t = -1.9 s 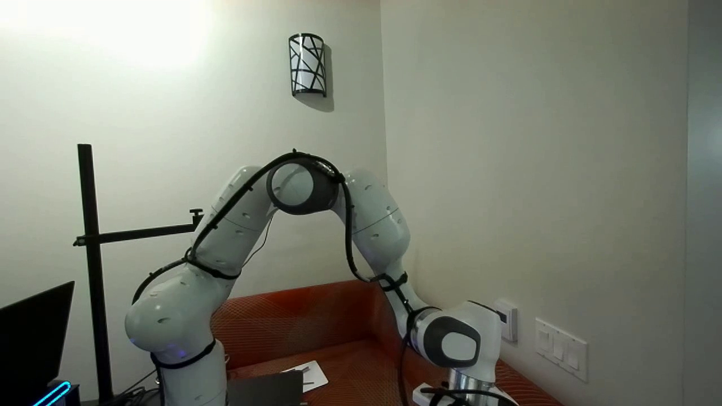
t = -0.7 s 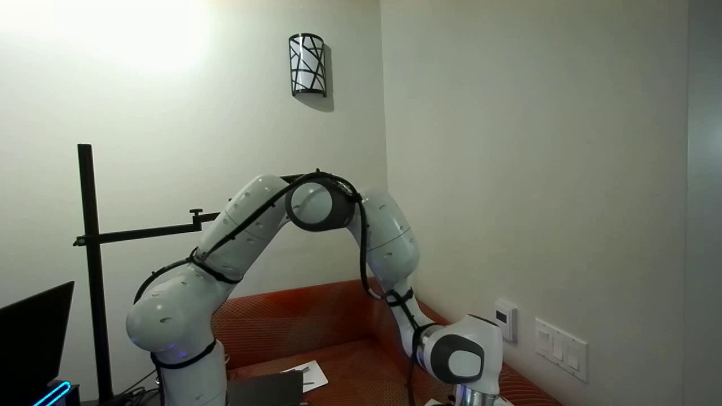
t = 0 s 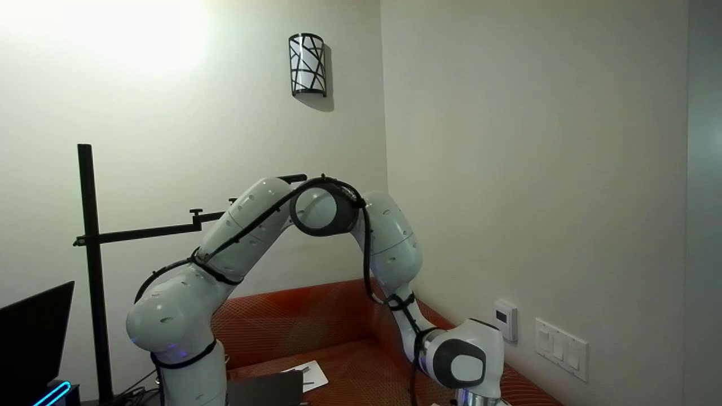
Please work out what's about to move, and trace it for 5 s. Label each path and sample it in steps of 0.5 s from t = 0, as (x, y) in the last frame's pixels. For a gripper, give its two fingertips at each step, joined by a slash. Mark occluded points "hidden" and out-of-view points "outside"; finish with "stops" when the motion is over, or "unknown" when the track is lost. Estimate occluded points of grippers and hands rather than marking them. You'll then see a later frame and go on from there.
glass pot lid: hidden hidden hidden hidden hidden hidden (495, 404) (507, 395) (517, 401) (522, 405) (526, 405)
gripper: outside outside outside outside outside outside (496, 405)/(492, 403) (506, 389)/(502, 387) (518, 396)/(514, 394) (525, 405)/(521, 403) outside

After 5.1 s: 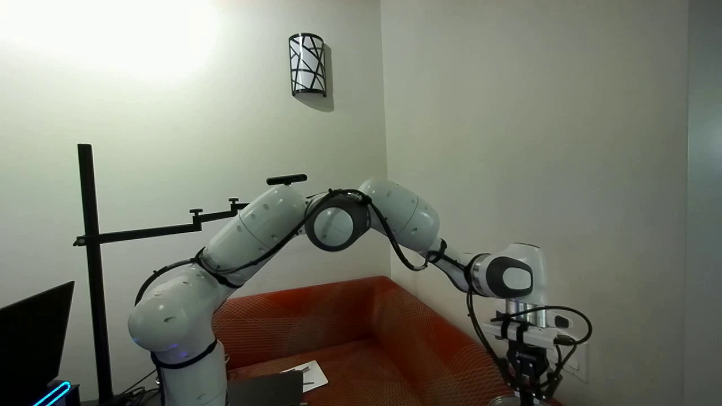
gripper: outside outside outside outside outside outside outside outside outside (576, 374)/(530, 364) (541, 340)/(497, 327)

